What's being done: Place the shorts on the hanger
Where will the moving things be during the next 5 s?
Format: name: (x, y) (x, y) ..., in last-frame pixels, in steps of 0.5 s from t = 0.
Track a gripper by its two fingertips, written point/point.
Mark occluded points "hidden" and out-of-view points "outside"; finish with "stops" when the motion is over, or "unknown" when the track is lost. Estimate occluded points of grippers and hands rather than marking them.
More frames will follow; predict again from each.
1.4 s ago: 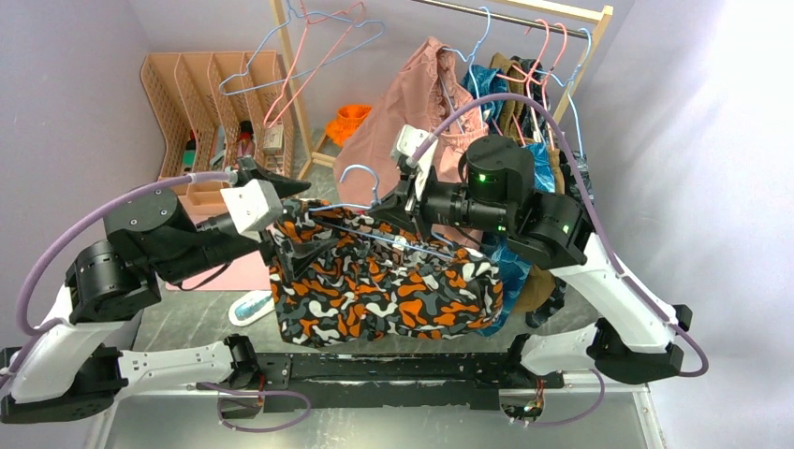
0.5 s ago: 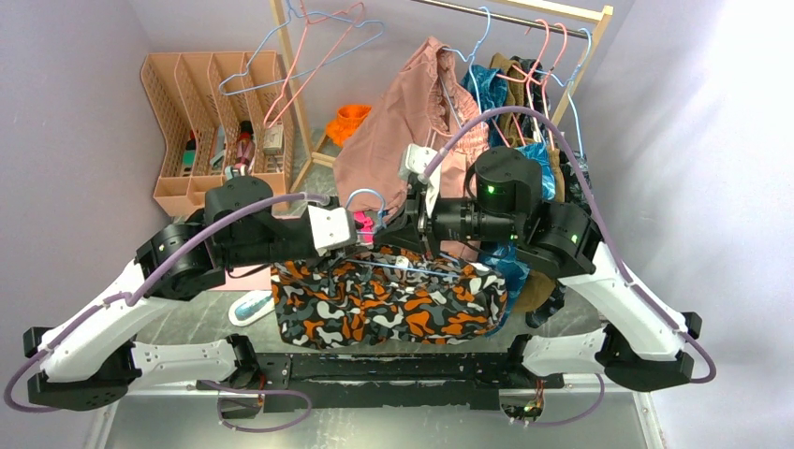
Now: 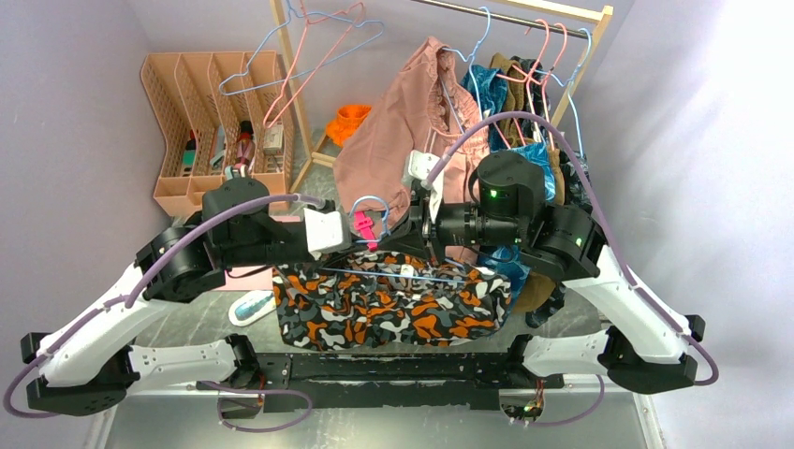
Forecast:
orange camouflage shorts: (388, 300) (382, 284) (375, 267) (373, 230) (398, 211) (410, 205) (405, 189) (394, 164) stops
light blue wire hanger: (385, 254) (388, 228) (392, 201) (398, 152) (411, 119) (419, 106) (419, 88) (416, 67) (417, 63) stops
dusty pink shorts: (413, 146) (413, 147) (413, 148) (419, 160) (421, 168) (422, 171) (425, 175) (431, 181) stops
robot's left gripper: (368, 245)/(368, 245) (368, 248)/(368, 249) (356, 207)/(370, 255) (245, 177)/(285, 217) (250, 190)/(292, 219) (258, 204)/(299, 226) (265, 220)/(306, 237) stops
robot's right gripper: (378, 243)/(378, 243) (381, 260)/(383, 251) (387, 230)/(387, 230) (400, 134)/(400, 134) (436, 91)/(436, 91) (419, 109)/(419, 109) (418, 70)/(418, 70) (414, 56)/(414, 56) (417, 50)/(417, 50) (419, 48)/(419, 48) (410, 50)/(410, 50)

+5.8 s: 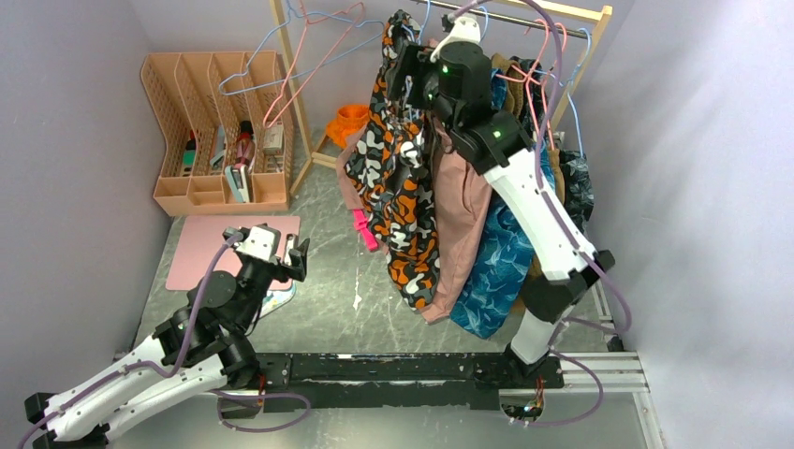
light blue wire hanger: (416, 66) (413, 68) (402, 69) (393, 72) (409, 74) (417, 74) (411, 74) (412, 74) stops
robot's left gripper: (268, 223)/(307, 237) (268, 223)/(307, 236) (269, 223)/(308, 237) (269, 223)/(308, 237) (269, 224)/(309, 238) (271, 224)/(310, 238) (291, 222)/(328, 232) (319, 215)/(350, 213) (339, 182)/(364, 177) (362, 170)/(374, 168) (370, 153)/(370, 153)
robot's right gripper: (387, 75)/(422, 80) (398, 138)/(427, 137) (406, 139)/(409, 139) (398, 124)/(398, 124) (430, 133)/(431, 133) (416, 132)/(424, 134) (409, 169)/(435, 170) (415, 218)/(439, 215) (410, 227)/(434, 223) (409, 229)/(430, 225) (411, 224)/(411, 224)

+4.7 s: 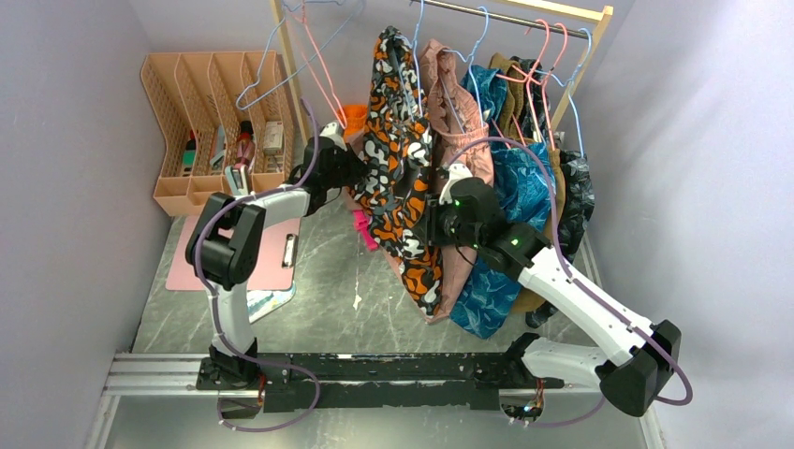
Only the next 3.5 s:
orange camouflage shorts: (396, 174) (401, 163) (387, 177) (389, 188) stops
light blue wire hanger: (412, 74) (423, 74) (416, 74) (416, 74) (416, 74) (417, 75) (422, 75) (428, 77)
pink wire hanger: (318, 58) (306, 51) (310, 53) (302, 57) (292, 59) stops
robot's left gripper: (370, 170)/(370, 170) (370, 125)/(371, 125) (364, 139)/(372, 139) (336, 167)/(365, 166) (278, 178)/(314, 183) (260, 208)/(296, 212) stops
robot's right gripper: (413, 229)/(420, 227) (405, 211)/(405, 211) (399, 227)/(411, 224) (409, 215)/(439, 206) (425, 159)/(456, 157) (425, 141)/(444, 140) (439, 132)/(439, 132) (430, 136)/(456, 136)

